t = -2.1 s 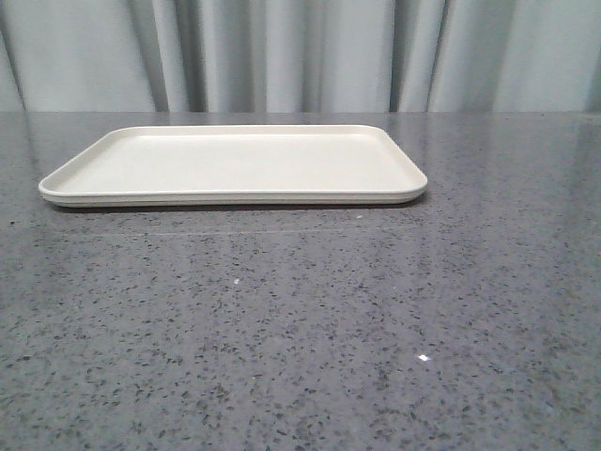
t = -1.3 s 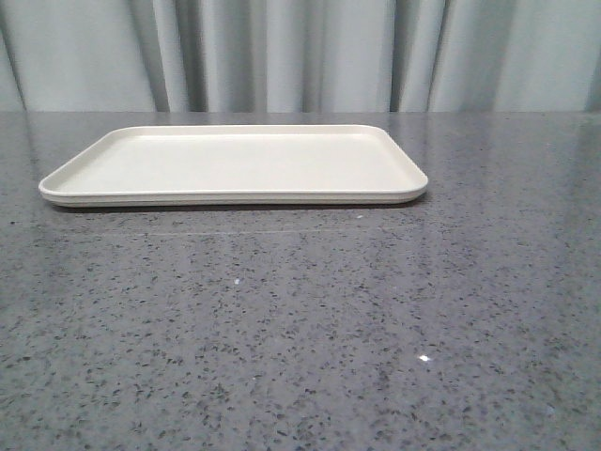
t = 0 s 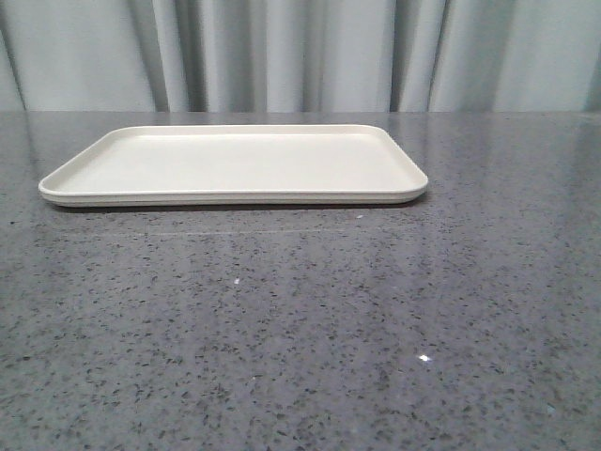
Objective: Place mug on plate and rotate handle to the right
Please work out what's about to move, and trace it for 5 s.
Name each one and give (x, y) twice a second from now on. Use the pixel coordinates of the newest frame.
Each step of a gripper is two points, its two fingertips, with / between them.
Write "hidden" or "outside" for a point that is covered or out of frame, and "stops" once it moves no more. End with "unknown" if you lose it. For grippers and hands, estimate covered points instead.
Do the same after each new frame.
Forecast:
white smiley mug with black handle: hidden hidden hidden hidden hidden (2, 42) (169, 45) (225, 67) (242, 94) (260, 121) (264, 126)
left gripper: outside outside outside outside outside outside (134, 9)/(144, 5) (143, 34)/(173, 25) (155, 65)/(210, 51) (166, 95)/(246, 77) outside

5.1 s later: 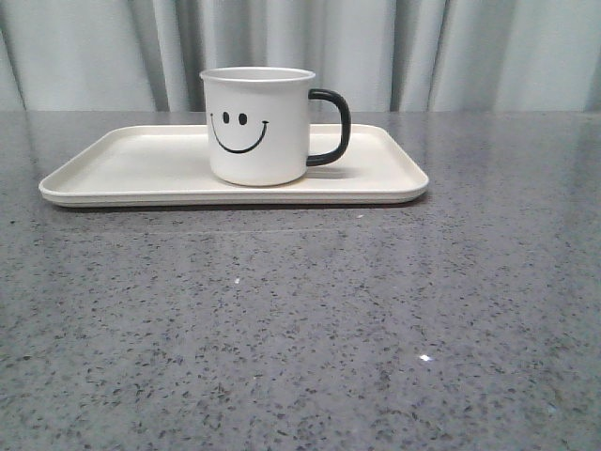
white smiley mug with black handle: (264, 126) (264, 126) (264, 126) (264, 126) (264, 126) (270, 118) (268, 97) (257, 110) (255, 128) stops
right gripper: outside outside outside outside (267, 86)/(299, 79) (282, 75)/(302, 70) (286, 49)/(296, 46) (273, 62)/(285, 59) (271, 80)/(283, 77) (261, 55)/(292, 58) outside

